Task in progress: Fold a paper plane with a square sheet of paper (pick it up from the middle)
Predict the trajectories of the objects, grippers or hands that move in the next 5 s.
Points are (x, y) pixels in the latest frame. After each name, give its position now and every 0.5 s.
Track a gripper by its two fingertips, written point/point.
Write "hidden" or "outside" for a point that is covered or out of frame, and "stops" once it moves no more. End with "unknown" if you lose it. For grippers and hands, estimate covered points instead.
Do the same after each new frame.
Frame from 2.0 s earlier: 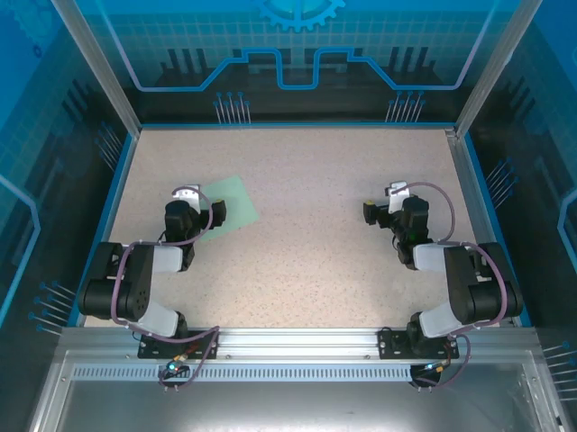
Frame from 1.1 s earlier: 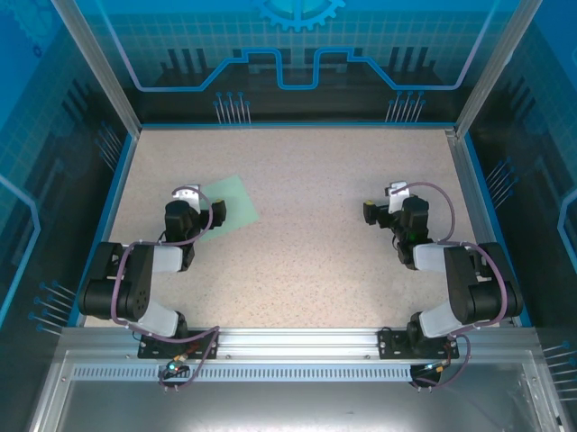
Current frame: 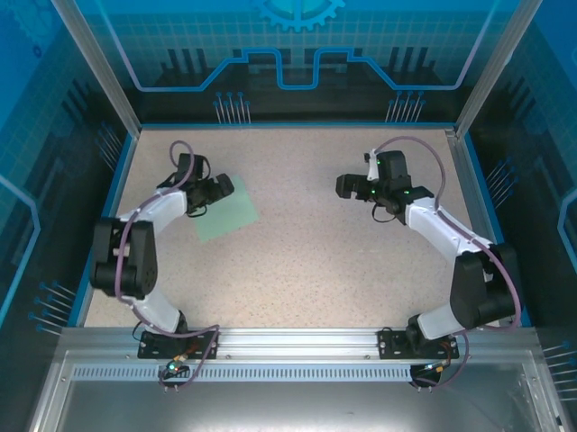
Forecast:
light green square paper sheet: (221, 208) (221, 208) (246, 219) (282, 235) (302, 245) stops
robot's left gripper: (200, 201)/(226, 188) (223, 209)/(249, 198) (242, 217)/(268, 205) (298, 245)/(325, 234) (297, 220)/(321, 204) (224, 217)/(246, 196) stops
robot's right gripper: (341, 184)/(369, 186) (334, 192)/(362, 195) (340, 196)/(369, 200) (352, 193)/(382, 201) (343, 197)/(374, 203) (287, 238)/(315, 232) (288, 245)/(316, 238) (287, 245)/(314, 239) (288, 244)/(313, 239) (288, 244)/(313, 239) (285, 251)/(313, 245)

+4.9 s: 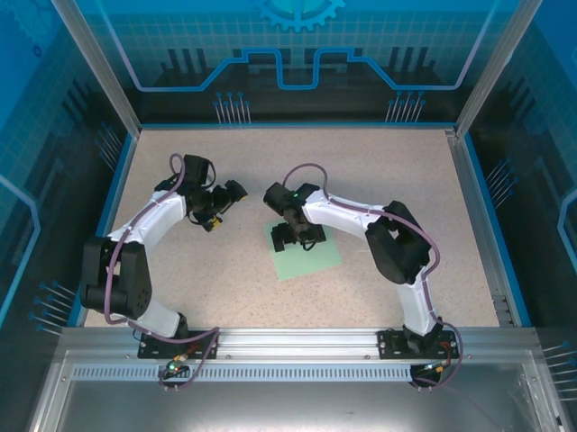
robot's left gripper: (221, 220)/(242, 199) (222, 220)/(243, 199) (222, 220)/(243, 199) (223, 221)/(244, 199) (252, 224)/(270, 207) (277, 230)/(285, 223) (285, 228)/(288, 225) (284, 232)/(287, 230) (284, 230)/(289, 227) (277, 224)/(285, 218) (276, 225)/(285, 219)
robot's right gripper: (284, 248)/(313, 242) (288, 255)/(315, 250) (290, 255)/(313, 251) (288, 245)/(295, 245) (292, 238)/(299, 240) (297, 242)/(309, 245) (299, 244)/(311, 247) (296, 233)/(313, 234) stops

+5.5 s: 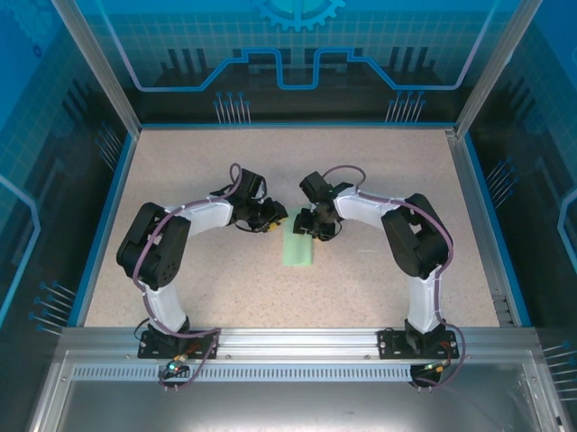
robot's left gripper: (279, 224)/(285, 219) (282, 224)/(287, 220) (283, 225)/(288, 221) (285, 226)/(289, 224) (286, 231)/(288, 229) stops
robot's right gripper: (300, 234)/(315, 238) (300, 234)/(315, 238) (300, 236)/(315, 239) (300, 236)/(315, 239) (300, 236)/(315, 240) (299, 235)/(315, 238) (304, 223)/(318, 225) (294, 233)/(300, 234) (299, 235)/(305, 236) (302, 235)/(308, 237) (303, 230)/(308, 231)

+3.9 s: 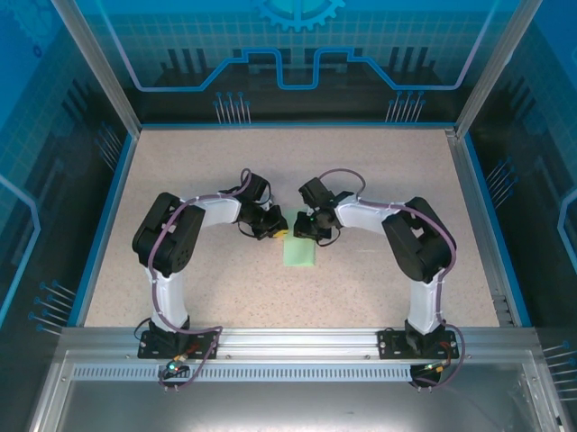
robot's right gripper: (299, 235)/(305, 236) (303, 236)/(308, 237) (300, 228)/(305, 229) (318, 227)/(323, 228) (297, 222)/(302, 223) (316, 213)/(320, 215) (297, 211)/(301, 212) (315, 205)/(319, 206) (299, 208)/(302, 209) (304, 220)/(305, 221) (309, 215)/(311, 216)

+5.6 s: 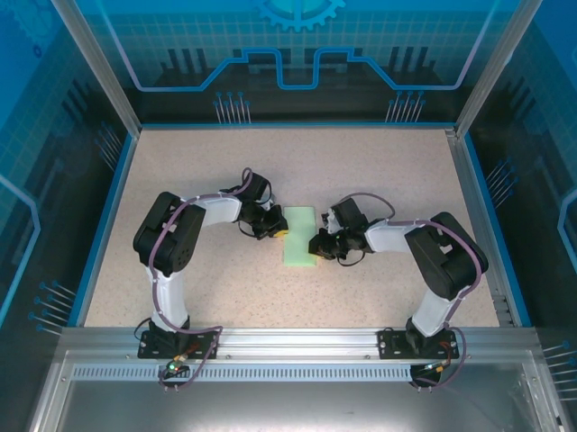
light green square paper sheet: (299, 237) (299, 237) (299, 237) (298, 238) (298, 238) (298, 238) (298, 238) (298, 239) (304, 238) (314, 235) (318, 234)
robot's left gripper: (286, 233)/(286, 233) (286, 233)/(286, 233) (286, 233)/(286, 233) (286, 233)/(286, 233) (286, 234)/(286, 234) (286, 234)/(286, 234) (286, 234)/(286, 234) (280, 230)/(287, 227) (269, 234)/(277, 230) (300, 247)/(307, 244) (322, 249)/(325, 248)
robot's right gripper: (309, 252)/(310, 253) (311, 263)/(313, 264) (300, 234)/(303, 235) (295, 249)/(298, 250) (301, 259)/(303, 259) (294, 243)/(297, 243) (306, 267)/(308, 267) (299, 223)/(302, 223) (296, 221)/(299, 221) (324, 221)/(327, 222) (330, 231)/(332, 232)

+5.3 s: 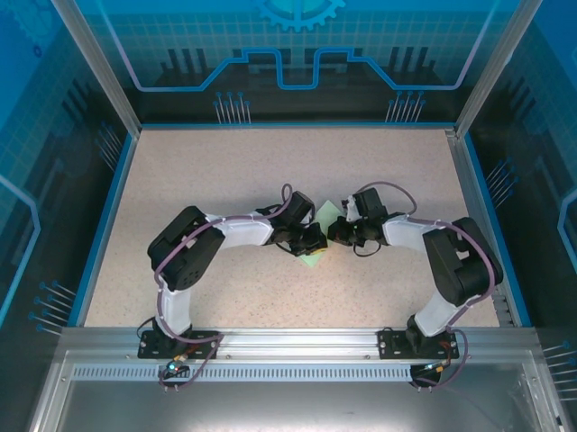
robot's left gripper: (324, 249)/(325, 249) (323, 251)/(324, 250) (321, 253)/(322, 253) (321, 254)/(322, 253) (321, 253)/(322, 253) (321, 253)/(322, 253) (321, 253)/(322, 253) (321, 251)/(324, 250) (322, 252)/(324, 251) (316, 264)/(318, 263) (315, 268)/(318, 268)
robot's right gripper: (328, 236)/(329, 236) (326, 239)/(327, 239) (326, 238)/(327, 239) (331, 233)/(331, 233) (337, 222)/(337, 222) (347, 208)/(347, 208) (328, 232)/(328, 232) stops

